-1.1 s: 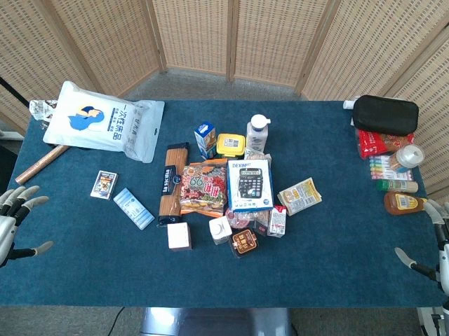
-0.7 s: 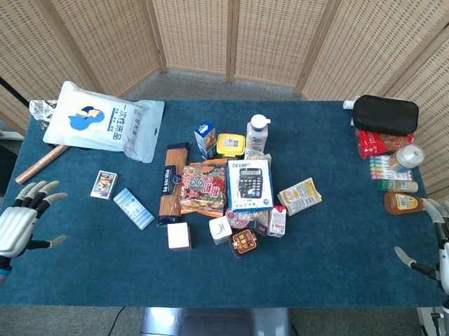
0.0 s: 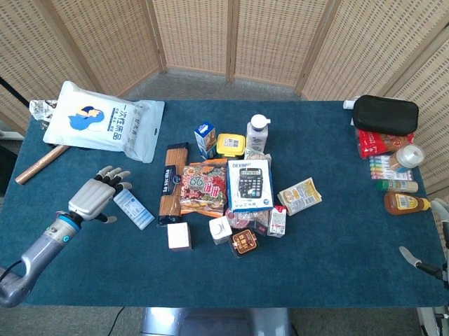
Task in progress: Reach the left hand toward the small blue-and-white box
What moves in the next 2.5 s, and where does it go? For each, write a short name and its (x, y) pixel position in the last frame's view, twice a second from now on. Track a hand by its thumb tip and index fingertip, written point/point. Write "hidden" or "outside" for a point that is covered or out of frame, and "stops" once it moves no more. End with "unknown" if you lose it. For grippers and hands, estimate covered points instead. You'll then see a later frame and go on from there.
small blue-and-white box: (134, 209) (134, 209) (134, 209) (134, 207) (129, 197) (115, 178)
left robot hand: (116, 218)/(131, 186) (123, 216)/(140, 183) (128, 219)/(147, 187) (130, 219)/(146, 191) (127, 209)/(137, 184) (114, 192)/(123, 165)

